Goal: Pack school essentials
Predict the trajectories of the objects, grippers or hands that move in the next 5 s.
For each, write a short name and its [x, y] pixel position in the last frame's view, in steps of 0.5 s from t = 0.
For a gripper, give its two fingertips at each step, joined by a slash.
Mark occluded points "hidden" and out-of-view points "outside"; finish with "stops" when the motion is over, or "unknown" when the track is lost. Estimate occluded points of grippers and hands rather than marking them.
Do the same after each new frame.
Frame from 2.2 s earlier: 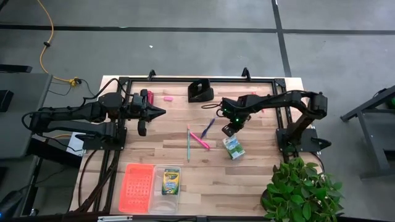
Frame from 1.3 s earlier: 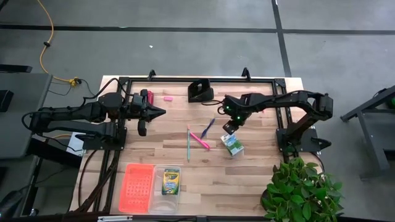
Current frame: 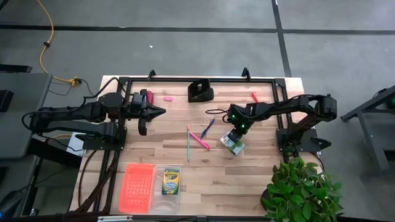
green and blue box: [233, 144] [229, 135] [213, 116] [207, 116] [204, 129] [188, 157] [163, 189] [164, 199] [167, 200] [171, 200] [172, 201]
robot's left gripper: [166, 111]/[166, 111] [163, 110]/[163, 110] [159, 105]/[159, 105] [159, 108]/[159, 108] [159, 104]/[159, 104] [159, 110]/[159, 110] [159, 115]/[159, 115] [159, 115]/[159, 115] [160, 115]/[160, 115] stops
robot's right gripper: [233, 138]/[234, 138] [234, 133]/[234, 133] [212, 109]/[212, 109] [211, 105]/[211, 105] [211, 126]/[211, 126] [186, 148]/[186, 148] [163, 183]/[163, 183] [164, 193]/[164, 193] [164, 194]/[164, 194] [171, 195]/[171, 195] [172, 197]/[172, 193]

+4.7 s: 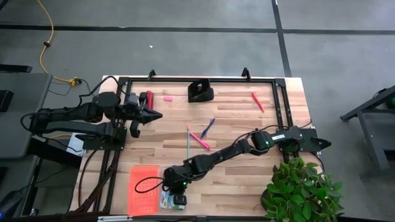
robot's right gripper: [171, 195]/[171, 194] [172, 196]/[171, 189] [198, 180]/[198, 174] [213, 156]/[213, 152] [213, 132]/[213, 128] [213, 126]/[213, 121] [213, 127]/[213, 122] [213, 126]/[213, 122] [217, 111]/[219, 109] [247, 105]/[251, 104] [253, 105]/[261, 104]

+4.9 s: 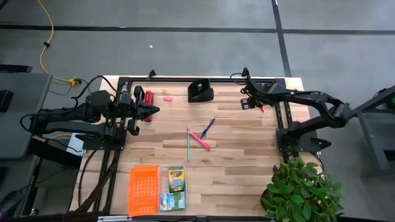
red-orange marker: [258, 102] [258, 102] [257, 102] [255, 102] [251, 98] [225, 97] [214, 104] [208, 111] [187, 117] [182, 118] [182, 120]
robot's left gripper: [160, 109]/[160, 109] [160, 109]/[160, 109] [160, 109]/[160, 109] [160, 109]/[160, 109] [160, 109]/[160, 109] [160, 109]/[160, 109] [160, 109]/[160, 109] [164, 110]/[164, 110] [183, 116]/[181, 124] [186, 115]/[184, 124] [187, 120]/[186, 126]
robot's right gripper: [252, 104]/[258, 103] [254, 106]/[263, 105] [254, 110]/[259, 109] [256, 110]/[257, 110] [255, 106]/[255, 106] [224, 101]/[224, 101] [213, 118]/[213, 118] [210, 118]/[210, 118] [186, 123]/[186, 123] [184, 125]/[184, 125] [183, 127]/[183, 127]

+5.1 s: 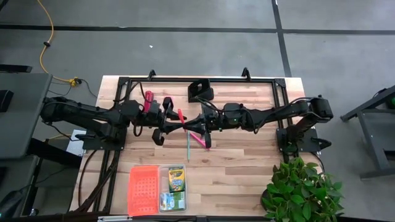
red-orange marker: [182, 120] [182, 120] [183, 120] [165, 112] [164, 123] [164, 133] [168, 170] [178, 191] [178, 191] [181, 187] [185, 187]
robot's left gripper: [187, 119]/[185, 125] [187, 121]/[186, 124] [186, 122]/[186, 123] [169, 114]/[169, 115] [165, 121]/[165, 122] [167, 136]/[167, 137] [171, 172]/[171, 172] [180, 193]/[181, 193] [181, 191]/[181, 191] [182, 189]/[182, 188] [182, 188]/[184, 188]
robot's right gripper: [183, 127]/[183, 127] [183, 126]/[183, 126] [184, 127]/[184, 124] [206, 119]/[208, 110] [225, 111]/[226, 104] stops

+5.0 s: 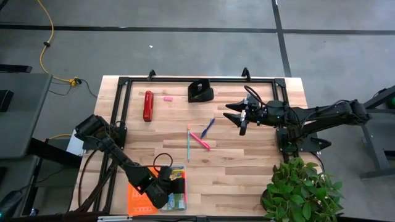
robot's left gripper: [182, 188]/[184, 188] [179, 187]/[183, 188] [177, 139]/[179, 144] [165, 102]/[166, 109] stops
robot's right gripper: [223, 113]/[225, 106] [223, 113]/[225, 106] [223, 116]/[224, 109] [223, 113]/[225, 105] [223, 113]/[225, 105] [223, 113]/[225, 105] [217, 110]/[222, 109] [207, 123]/[214, 123] [206, 125]/[213, 127] [211, 126]/[213, 127] [213, 130]/[215, 130]

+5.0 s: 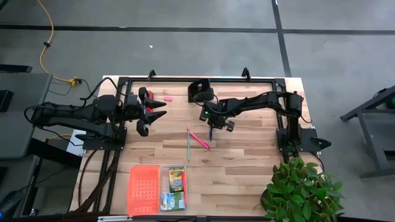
dark blue pen: [211, 130] [215, 131] [228, 128] [223, 122] [218, 116] [213, 112] [205, 119] [198, 125] stops
robot's left gripper: [166, 104]/[167, 111] [166, 104]/[167, 111] [166, 102]/[167, 109] [167, 104]/[167, 110] [167, 108]/[167, 114] [167, 108]/[167, 114] [184, 116]/[184, 123] [194, 120]/[193, 129] [203, 127]/[201, 135] [202, 129]/[201, 133] [202, 130]/[202, 131]
robot's right gripper: [213, 130]/[215, 130] [215, 127]/[215, 127] [228, 124]/[228, 124] [218, 118]/[218, 118] [214, 107]/[214, 107] [214, 110]/[214, 110] [200, 116]/[200, 116] [196, 125]/[196, 124] stops

